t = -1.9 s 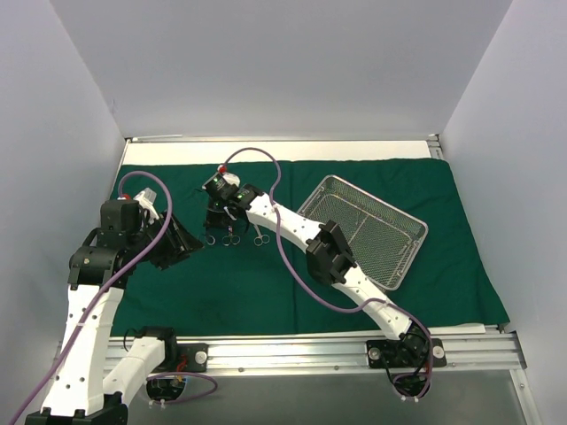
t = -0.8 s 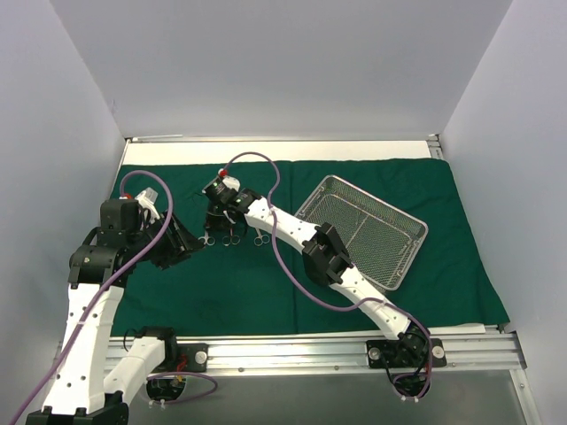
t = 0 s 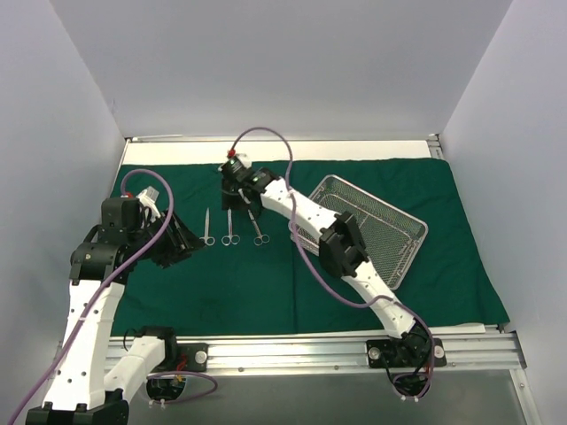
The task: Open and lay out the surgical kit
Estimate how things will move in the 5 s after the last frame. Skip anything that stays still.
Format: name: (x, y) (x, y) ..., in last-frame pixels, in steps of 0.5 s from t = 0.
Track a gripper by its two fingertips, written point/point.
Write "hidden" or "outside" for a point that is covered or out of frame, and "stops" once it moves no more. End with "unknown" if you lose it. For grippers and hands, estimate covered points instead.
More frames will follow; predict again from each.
left gripper: (206, 244)/(190, 256) (207, 241)/(193, 252) (208, 240)/(194, 252) (209, 240)/(195, 251) (209, 240)/(195, 251) (209, 240)/(195, 251) (209, 240)/(195, 251) (210, 241)/(196, 252) (213, 233)/(198, 244) (219, 220)/(202, 229) (228, 208)/(212, 216)
right gripper: (223, 209)/(234, 210) (252, 212)/(264, 211) (249, 223)/(260, 219) (250, 225)/(261, 222) (252, 226)/(261, 223) (254, 226)/(259, 224) (252, 222)/(257, 221) (249, 218)/(254, 218) (280, 210)/(288, 212) (339, 199)/(353, 205) (349, 206)/(365, 210)

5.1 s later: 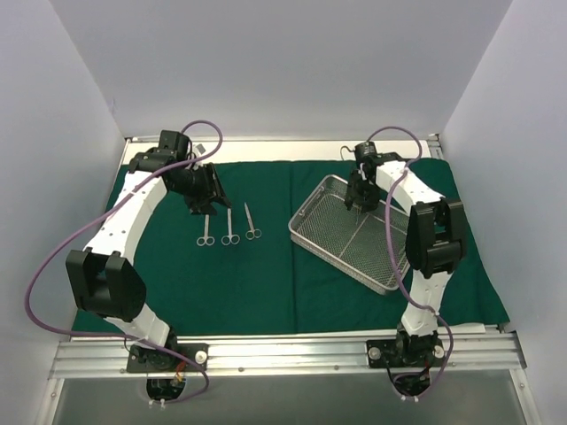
steel tweezers: (359, 214) (359, 214) (340, 206) (300, 192) (281, 192) (279, 192) (271, 194) (230, 213) (189, 232) stops
left gripper: (230, 205)/(215, 213) (231, 205)/(216, 213) (244, 204)/(233, 211) (267, 200)/(259, 208) (274, 193)/(267, 201) (278, 187)/(275, 191) (271, 187)/(270, 189) (231, 209)/(229, 210) (191, 231)/(188, 231) (188, 230)/(183, 229) (189, 229)/(181, 228)
right gripper: (347, 209)/(363, 212) (352, 218)/(361, 220) (339, 210)/(342, 211) (302, 196)/(303, 200) (283, 196)/(285, 198) (280, 196)/(281, 199) (283, 196)/(286, 200) (313, 197)/(325, 204) (343, 197)/(363, 209) (351, 200)/(372, 211) (356, 201)/(376, 213)

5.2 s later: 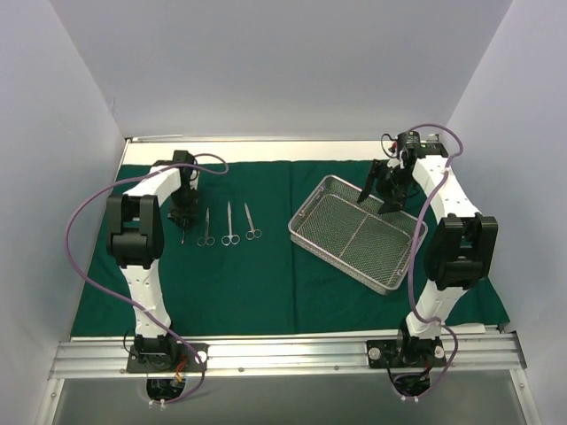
steel tweezers: (403, 251) (403, 251) (404, 250) (404, 250) (404, 250) (403, 250) (400, 250) (387, 241) (347, 210) (309, 182) (288, 184)
left gripper: (190, 228)/(180, 228) (201, 198)/(175, 197) (211, 203)/(184, 202) (214, 205)/(187, 204) (213, 207)/(185, 205) (212, 206)/(183, 205) (212, 204)/(183, 203) (219, 202)/(192, 202) (238, 195)/(222, 199) (256, 187)/(250, 195) (268, 183)/(264, 189)
right gripper: (358, 202)/(378, 213) (389, 218)/(411, 226) (392, 229)/(410, 238) (393, 236)/(409, 245) (394, 240)/(408, 247) (391, 240)/(404, 247) (388, 243)/(400, 250) (381, 244)/(387, 248) (343, 217)/(347, 221) (308, 193)/(308, 197) (288, 195)/(288, 198)

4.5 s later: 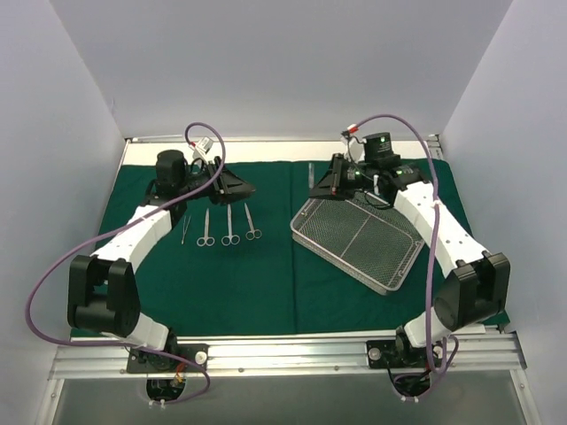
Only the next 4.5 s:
steel tweezers: (311, 182) (289, 183) (267, 187) (236, 198) (185, 223) (175, 224) (165, 225) stops
left gripper: (255, 188)/(249, 196) (267, 183)/(263, 189) (273, 181)/(269, 185) (242, 191)/(239, 194) (187, 222)/(184, 222) (176, 223)/(173, 223) (167, 224)/(163, 224) (168, 224)/(162, 224) (169, 225)/(160, 224) (173, 215)/(151, 215)
right gripper: (309, 193)/(310, 197) (289, 194)/(290, 198) (273, 195)/(277, 199) (281, 196)/(297, 201) (309, 210)/(331, 216) (319, 208)/(340, 215) (327, 206)/(347, 214) stops

